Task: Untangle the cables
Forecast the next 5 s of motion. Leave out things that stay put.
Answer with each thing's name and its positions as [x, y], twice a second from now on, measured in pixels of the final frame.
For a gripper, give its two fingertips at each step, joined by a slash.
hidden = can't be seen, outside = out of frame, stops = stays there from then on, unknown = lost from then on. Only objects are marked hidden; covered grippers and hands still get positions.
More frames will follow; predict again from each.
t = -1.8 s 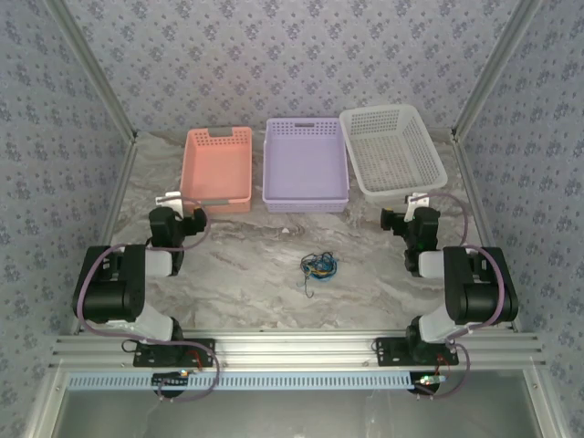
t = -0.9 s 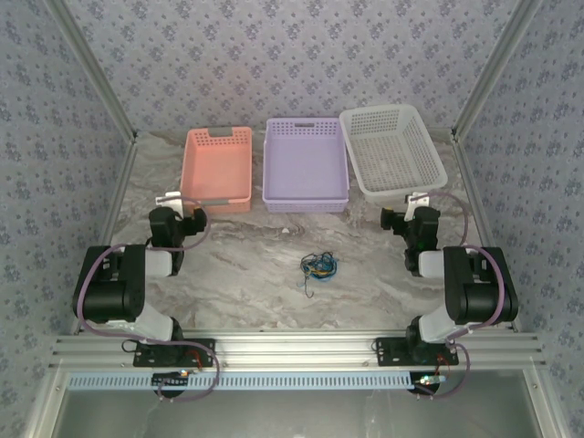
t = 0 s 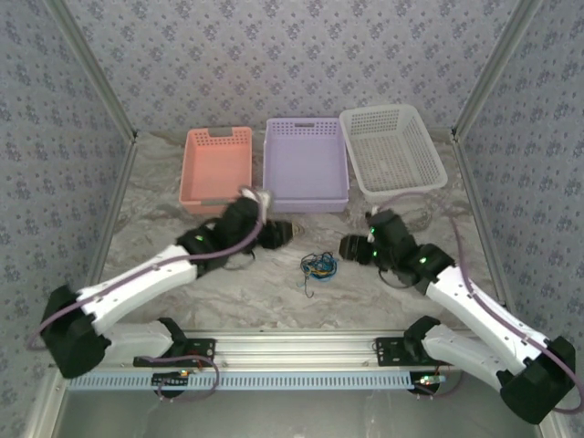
black cable: [320, 264] [320, 264] [325, 261] [329, 259] [327, 255] [308, 261] [292, 259] [299, 250] [304, 246] [307, 250] [308, 253]
black cable: [315, 267] [315, 267] [319, 266] [322, 265] [318, 261] [299, 266] [283, 265] [271, 259] [261, 256] [270, 265] [279, 273]
black cable: [317, 263] [317, 263] [321, 262] [325, 260] [322, 257] [302, 261] [286, 259] [283, 253] [281, 250] [286, 257] [289, 262]
blue cable: [320, 267] [320, 267] [324, 266] [327, 264] [325, 261] [308, 266] [291, 264] [292, 255] [294, 251] [300, 257] [305, 261]
yellow cable: [318, 271] [318, 271] [324, 269] [328, 268] [328, 264] [313, 267] [297, 266] [305, 255] [311, 251] [313, 257] [313, 262]
robot's left gripper: [274, 225]/[289, 225] [294, 263]/[308, 263] [299, 261]/[317, 262] [316, 256]/[327, 257] [311, 257]/[312, 257] [279, 249]/[279, 249] [266, 250]/[266, 250] [255, 252]/[255, 252] [225, 250]/[225, 249] [226, 253]/[227, 253] [263, 236]/[279, 233]
robot's right gripper: [344, 244]/[361, 247] [335, 273]/[347, 276] [336, 269]/[339, 270] [340, 265]/[340, 265] [345, 258]/[345, 258] [343, 255]/[346, 256] [319, 255]/[330, 258] [317, 253]/[317, 253] [342, 241]/[343, 241] [347, 245]/[348, 245] [339, 250]/[339, 250]

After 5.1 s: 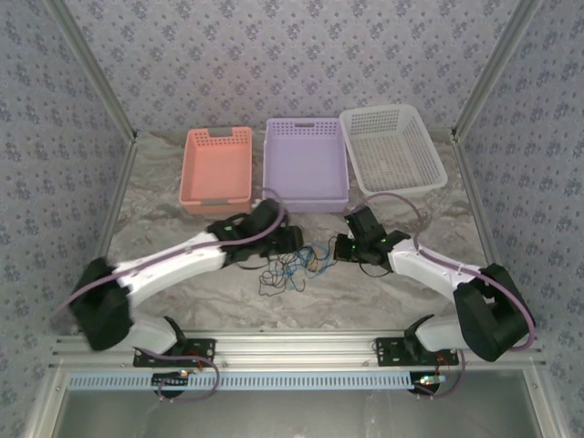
black cable: [308, 254] [308, 254] [303, 251] [290, 255] [290, 253] [289, 247] [295, 249] [327, 222] [337, 214] [342, 216] [337, 215]
black cable: [279, 274] [280, 276] [270, 275] [255, 277] [254, 277] [249, 276] [243, 277] [238, 277] stops
black cable: [289, 262] [290, 263] [275, 263] [258, 266] [257, 266] [249, 264] [236, 264] [228, 263] stops
blue cable: [305, 261] [306, 262] [291, 261] [280, 262] [279, 262] [272, 256] [257, 258] [246, 258] stops
yellow cable: [313, 262] [313, 263] [291, 258] [273, 258] [271, 258] [260, 256] [246, 260] [238, 262] stops
robot's left gripper: [280, 241]/[297, 238] [301, 252]/[313, 253] [286, 238]/[286, 238] [274, 253]/[274, 253] [275, 255]/[275, 255] [266, 251]/[266, 251] [235, 251]/[240, 249] [228, 252]/[228, 252] [222, 250]/[232, 247] [245, 201]/[261, 197] [301, 210]/[320, 210]
robot's right gripper: [338, 250]/[339, 250] [339, 250]/[340, 250] [343, 246]/[344, 246] [338, 257]/[348, 260] [313, 246]/[324, 246] [324, 243]/[324, 243] [344, 235]/[344, 235] [383, 211]/[384, 211] [390, 177]/[391, 177] [373, 186]/[374, 186] [365, 188]/[366, 188]

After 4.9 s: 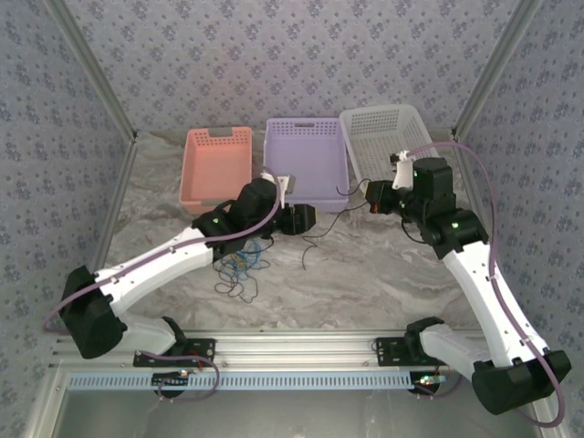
black cable: [338, 214] [334, 219] [335, 210] [335, 200] [346, 184] [370, 160] [394, 135] [387, 146] [387, 149] stops
robot's left gripper: [296, 213]/[313, 213] [321, 201]/[339, 199] [326, 151]/[326, 151] [356, 129]/[360, 128] [276, 147]/[308, 142] [245, 221]/[276, 219] [237, 228]/[268, 226] [242, 233]/[272, 229] [224, 236]/[251, 228] [210, 262]/[232, 252] [225, 254]/[235, 249]
robot's right gripper: [367, 188]/[367, 188] [358, 191]/[358, 191] [352, 198]/[352, 198] [335, 193]/[336, 193] [377, 146]/[378, 146] [431, 96]/[432, 97] [424, 110]/[425, 111] [403, 125]/[409, 129] [397, 118]/[410, 125] [287, 240]/[300, 242] [261, 257]/[268, 267]

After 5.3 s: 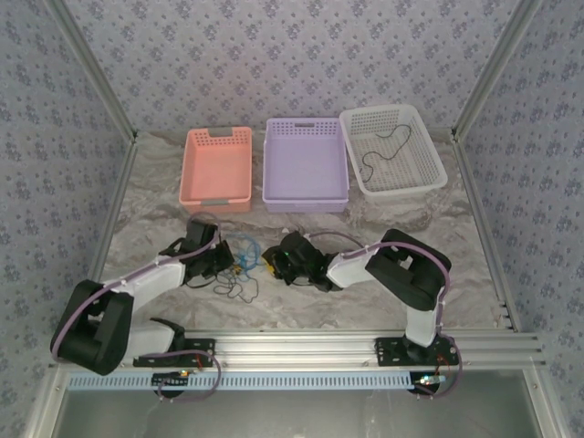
black cable: [237, 277] [240, 267] [237, 269] [240, 268] [242, 264] [241, 263] [240, 262] [257, 262] [266, 261] [273, 259] [278, 257]
black cable: [227, 266] [226, 262] [225, 262] [228, 260] [233, 254] [233, 253] [233, 253] [245, 264] [258, 261] [267, 262] [269, 262]
blue cable: [243, 256] [240, 249] [239, 251] [242, 250] [247, 244] [246, 243] [244, 242] [258, 252] [280, 253] [294, 259] [294, 263]
yellow cable: [235, 266] [230, 260] [227, 259] [231, 252] [235, 240] [235, 238] [234, 236] [243, 261] [269, 263] [285, 268] [287, 269]
robot's left gripper: [230, 259]/[230, 259] [224, 255]/[224, 255] [221, 249]/[221, 249] [224, 250]/[224, 250] [230, 236]/[230, 236] [230, 235]/[230, 235] [228, 233]/[228, 233] [222, 258]/[231, 249] [250, 244]/[269, 241] [275, 244]/[291, 243] [291, 244]/[308, 242]
robot's right gripper: [264, 256]/[267, 262] [282, 243]/[282, 243] [330, 206]/[330, 207] [281, 238]/[296, 245] [263, 241]/[275, 254] [257, 236]/[262, 252] [259, 241]/[259, 241] [285, 224]/[286, 225] [302, 220]/[302, 221] [314, 220]/[315, 221] [324, 227]/[325, 227]

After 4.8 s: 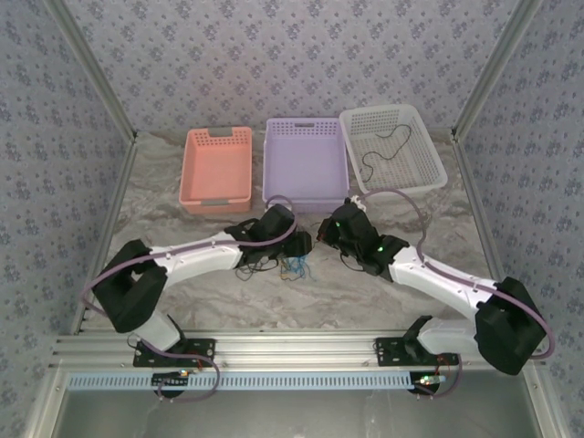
black cable: [276, 258] [283, 254] [300, 240] [321, 223] [332, 213] [335, 201] [340, 186] [336, 195] [316, 232] [303, 254] [301, 255]
black cable: [268, 262] [270, 262] [266, 262] [262, 262] [257, 261] [253, 256] [263, 240] [267, 238] [259, 238] [254, 239] [255, 239]
blue cable: [295, 262] [294, 264] [274, 261] [250, 260] [240, 262] [231, 262] [228, 260] [228, 258] [219, 255] stops
yellow cable: [287, 269] [287, 270] [278, 262] [267, 254] [259, 254] [251, 249] [255, 238] [260, 235] [248, 236] [241, 237] [242, 237]
robot's left gripper: [289, 245]/[307, 243] [304, 241]/[309, 241] [242, 239]/[242, 239] [219, 252]/[219, 252] [210, 255]/[210, 255] [199, 256]/[199, 256] [195, 253]/[195, 253] [199, 247]/[199, 247] [190, 226]/[190, 226] [191, 224]/[191, 224] [197, 221]/[197, 221]
robot's right gripper: [323, 226]/[323, 226] [326, 225]/[327, 226] [372, 193]/[372, 193] [416, 151]/[417, 152] [436, 143]/[436, 144] [438, 120]/[438, 120] [465, 79]/[465, 80] [455, 69]/[455, 70] [393, 182]/[393, 182] [376, 241]/[388, 251] [329, 232]/[346, 233]

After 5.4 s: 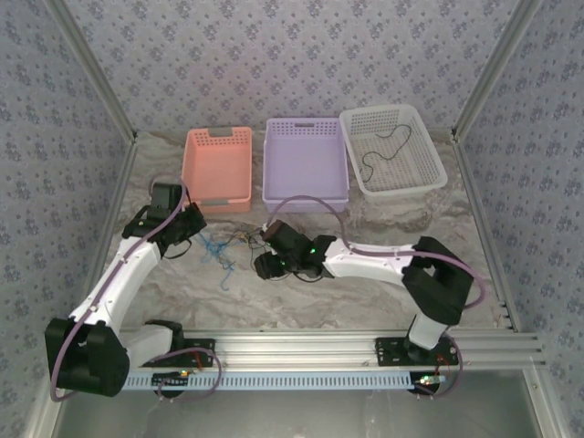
black cable: [301, 255] [301, 255] [305, 256] [335, 244] [355, 230] [355, 222] [348, 222] [347, 223] [358, 217] [367, 213] [370, 214]
black cable: [255, 239] [255, 239] [259, 242] [278, 231] [289, 225] [289, 227] [288, 228] [287, 228] [288, 229] [286, 232] [282, 237]
blue cable: [217, 254] [217, 254] [220, 253] [226, 250] [228, 250] [229, 252] stops
yellow cable: [242, 237] [242, 237] [249, 239] [268, 231] [281, 228] [285, 232] [284, 234] [284, 236] [283, 242] [282, 247] [282, 248]
robot's left gripper: [197, 221]/[197, 221] [197, 221]/[197, 221] [196, 222]/[196, 222] [186, 224]/[186, 224] [187, 233]/[187, 233] [193, 227]/[211, 217] [278, 204]/[302, 214] [298, 207]/[317, 220] [310, 204]/[310, 204] [284, 223]/[287, 224] [265, 203]/[289, 204]
robot's right gripper: [260, 266]/[275, 260] [249, 258]/[260, 255] [257, 257]/[258, 256] [306, 226]/[307, 226] [350, 198]/[351, 198] [342, 185]/[342, 185] [331, 192]/[332, 192] [328, 193]/[329, 193] [338, 189]/[338, 189] [362, 170]/[363, 170] [368, 162]/[368, 163]

